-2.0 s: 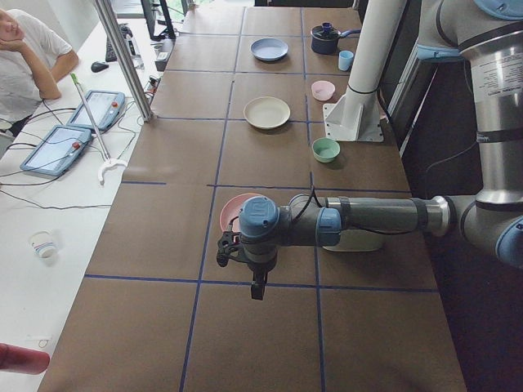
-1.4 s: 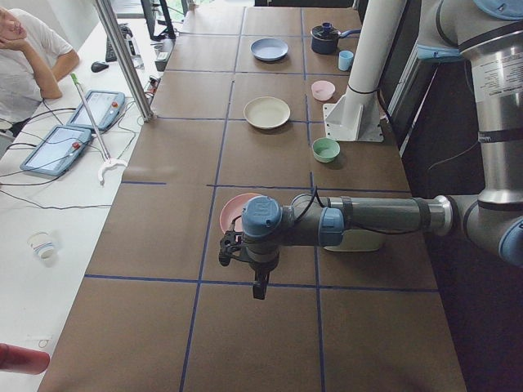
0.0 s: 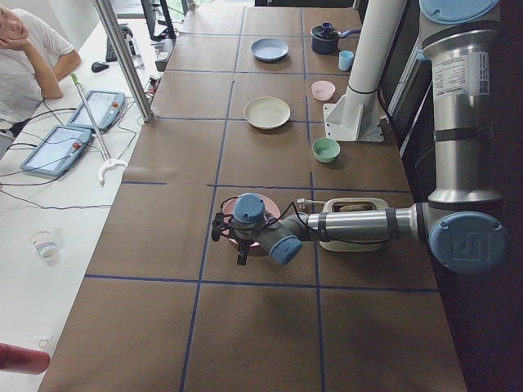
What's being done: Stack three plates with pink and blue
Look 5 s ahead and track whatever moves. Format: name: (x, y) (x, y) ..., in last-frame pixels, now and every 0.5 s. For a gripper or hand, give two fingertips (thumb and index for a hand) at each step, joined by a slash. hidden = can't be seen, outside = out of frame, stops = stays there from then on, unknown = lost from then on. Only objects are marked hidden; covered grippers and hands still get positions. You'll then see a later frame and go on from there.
pink plate: (250, 219) (250, 219) (250, 219) (254, 211) (258, 174) (262, 135) (265, 110) stops
robot's left gripper: (242, 260)/(247, 236) (250, 262)/(252, 239) (251, 256)/(252, 241) (253, 239)/(253, 237) (245, 187)/(245, 186) (253, 146)/(253, 145) (270, 124)/(270, 123) (274, 123)/(274, 122) (269, 126)/(269, 125) (262, 139)/(263, 125) (229, 175)/(237, 157)

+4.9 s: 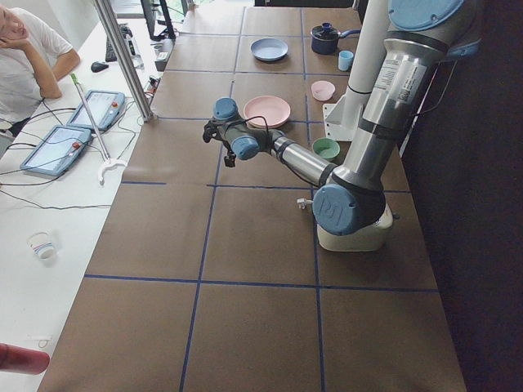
blue plate: (269, 49) (269, 49) (269, 49) (269, 49) (269, 49) (269, 49) (267, 49) (263, 51) (260, 52) (262, 74) (264, 96)
robot's left gripper: (235, 166)/(241, 148) (218, 212)/(230, 192) (247, 268)/(257, 241) (257, 273)/(265, 245) (257, 270)/(265, 242) stops
robot's right gripper: (269, 8)/(266, 3) (268, 9)/(266, 3) (266, 14)/(265, 8) (263, 30)/(263, 24) (265, 40)/(266, 35) (268, 45)/(268, 40) (268, 44)/(268, 44) (268, 44)/(268, 44) (262, 44)/(262, 44) (261, 61)/(261, 61) (269, 89)/(269, 89)

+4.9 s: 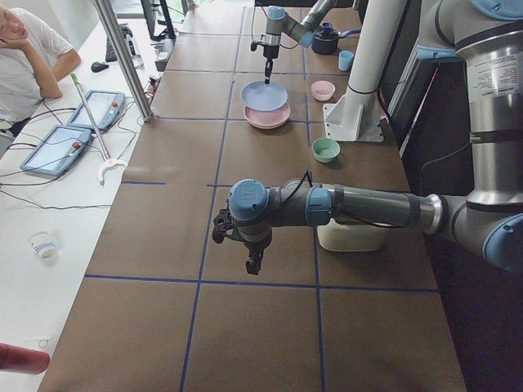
blue plate: (264, 96) (265, 100) (266, 105) (267, 109) stops
person's hand: (8, 38)/(1, 34) (8, 38)/(1, 34) (8, 38)/(1, 34) (8, 38)/(1, 34) (8, 38)/(1, 34) (8, 38)/(1, 34) (8, 38)/(1, 34) (8, 38)/(1, 34) (8, 38)/(1, 34) (15, 32)/(11, 26) (22, 25)/(22, 16)
robot's left gripper: (257, 268)/(265, 239) (258, 268)/(265, 240) (258, 270)/(265, 241) (259, 276)/(265, 247) (258, 280)/(267, 252) (260, 284)/(268, 255) (263, 288)/(271, 259) (269, 292)/(275, 262) stops
robot's right gripper: (267, 85)/(267, 85) (274, 96)/(274, 96) (265, 92)/(267, 86) (247, 57)/(247, 49) (249, 18)/(246, 10) (269, 2)/outside (273, 3)/outside stops

